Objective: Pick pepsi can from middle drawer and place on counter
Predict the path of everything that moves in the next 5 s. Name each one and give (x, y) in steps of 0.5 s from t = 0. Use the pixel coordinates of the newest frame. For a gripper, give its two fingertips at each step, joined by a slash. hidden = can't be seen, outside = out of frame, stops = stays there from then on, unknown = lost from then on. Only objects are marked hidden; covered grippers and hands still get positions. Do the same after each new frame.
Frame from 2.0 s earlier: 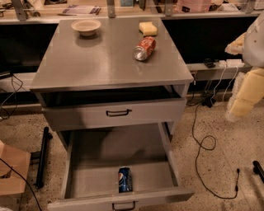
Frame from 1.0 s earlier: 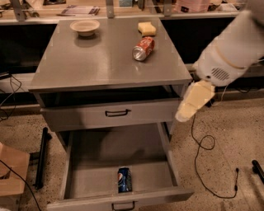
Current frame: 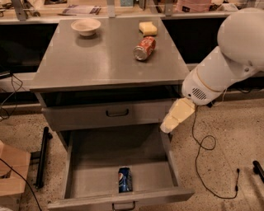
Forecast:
blue pepsi can: (125, 180) (125, 180) (125, 180) (125, 180) (125, 180) (125, 180) (125, 180) (125, 180) (125, 180) (120, 181) (118, 181)
robot gripper: (165, 130)/(188, 91) (154, 143)/(179, 110) (144, 151)/(170, 124) (134, 155)/(161, 135) (126, 158)/(154, 143) (121, 163)/(150, 155) (118, 168)/(148, 166) (117, 174)/(144, 174) (118, 179)/(137, 180) (114, 182)/(129, 182) (112, 183)/(127, 183)

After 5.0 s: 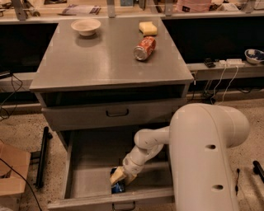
blue pepsi can: (118, 181) (121, 169) (125, 155) (134, 137) (152, 110) (162, 86) (165, 77) (161, 71) (147, 61) (134, 52) (131, 55)
robot gripper: (112, 183)/(127, 183) (115, 170)/(128, 169) (119, 158)/(130, 154) (128, 142)/(138, 134) (147, 117)/(157, 105) (156, 95)/(166, 79) (159, 85)/(168, 70) (154, 79)/(165, 64) (141, 68)/(152, 55) (129, 60)/(139, 48) (125, 62)/(135, 50)

